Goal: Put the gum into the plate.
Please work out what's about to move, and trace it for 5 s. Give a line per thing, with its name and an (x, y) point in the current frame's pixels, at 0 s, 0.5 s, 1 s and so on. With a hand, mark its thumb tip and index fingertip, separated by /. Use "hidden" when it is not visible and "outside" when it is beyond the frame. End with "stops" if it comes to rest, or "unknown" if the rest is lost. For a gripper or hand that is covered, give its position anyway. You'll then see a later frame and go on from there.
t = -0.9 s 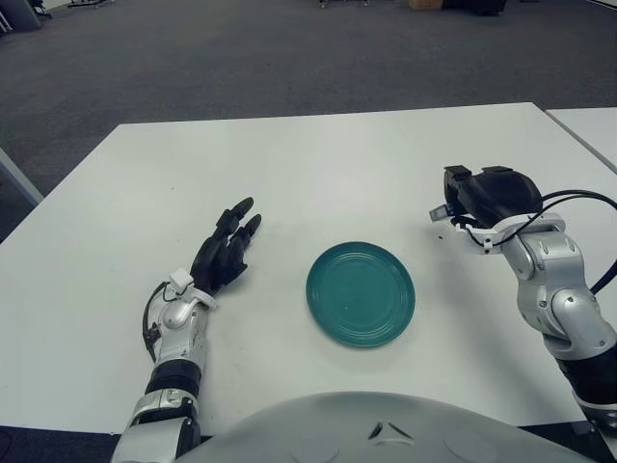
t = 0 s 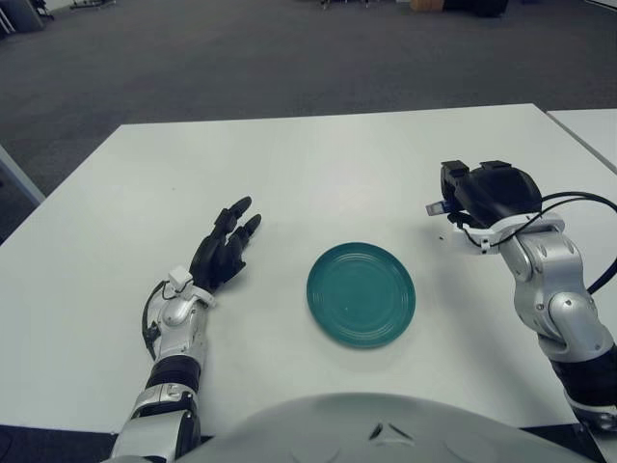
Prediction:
blue gum pack: (451, 205) (439, 200) (412, 211) (385, 221) (367, 237) (362, 254) (364, 271) (362, 291) (355, 310) (349, 330) (348, 330)
right robot hand: (452, 216)/(446, 194) (441, 210)/(436, 189) (414, 222)/(408, 199) (388, 233)/(380, 209) (372, 248)/(362, 225) (369, 266)/(358, 242) (373, 283)/(359, 259) (374, 296)/(355, 258) (373, 305)/(346, 244) (371, 314)/(336, 230) (378, 282)/(368, 198)

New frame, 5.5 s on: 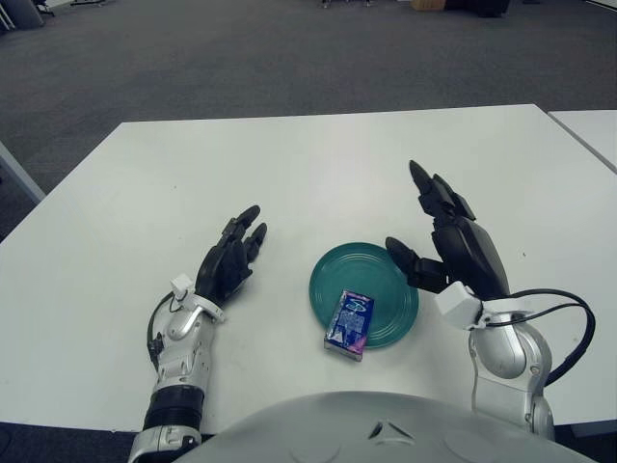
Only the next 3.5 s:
left robot hand: (241, 242)/(258, 206) (241, 244)/(261, 209) (244, 249)/(265, 213) (251, 252)/(268, 215) (258, 256)/(271, 216) (264, 261)/(274, 224) stops
right robot hand: (388, 239)/(411, 161) (411, 228)/(439, 166) (446, 236)/(470, 198) (444, 248)/(466, 217) (432, 260)/(454, 231) (429, 257)/(450, 229) (426, 261)/(444, 230) (425, 263)/(441, 230)

